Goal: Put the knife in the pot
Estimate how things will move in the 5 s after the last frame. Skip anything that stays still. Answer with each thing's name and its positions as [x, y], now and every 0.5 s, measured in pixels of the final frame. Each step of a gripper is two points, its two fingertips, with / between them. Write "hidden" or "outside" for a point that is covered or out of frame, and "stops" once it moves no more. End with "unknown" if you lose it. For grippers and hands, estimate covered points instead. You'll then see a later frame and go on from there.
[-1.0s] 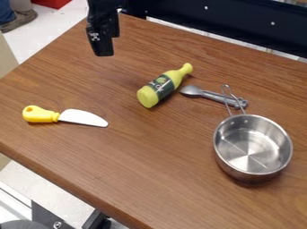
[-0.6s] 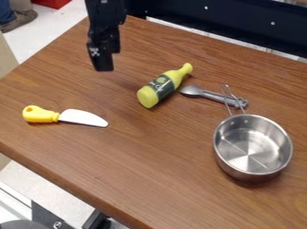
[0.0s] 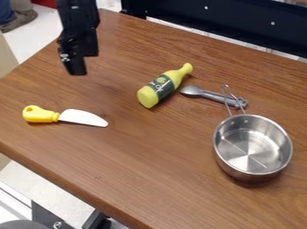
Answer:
yellow-handled toy knife: [65, 117] [65, 117] [65, 117] [66, 118] [64, 120] [68, 113] [71, 106] [103, 93] [160, 97] [216, 115] [245, 120]
black robot gripper: [79, 75]/[92, 55] [46, 89]/[66, 69] [22, 109]/[47, 87] [26, 135]/[50, 112] [38, 132]/[49, 116] [44, 125]/[53, 110] [49, 117]/[56, 104] [82, 105]/[86, 93] [141, 111]/[141, 98] [200, 132]/[192, 120] [235, 142]/[219, 129]

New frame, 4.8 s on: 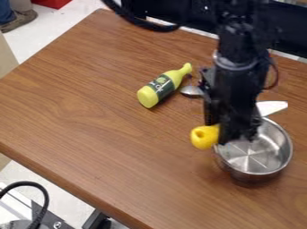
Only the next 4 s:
yellow-handled toy knife: [241, 122] [250, 116] [258, 125] [258, 132] [259, 135] stops
black robot gripper: [229, 143]/[213, 131] [245, 139]/[227, 127] [258, 148]/[236, 138] [266, 157]/[234, 142] [272, 158]/[231, 140] [266, 144]/[222, 127] [233, 118]/[195, 102] [200, 92]/[169, 79] [183, 71]/[155, 60]

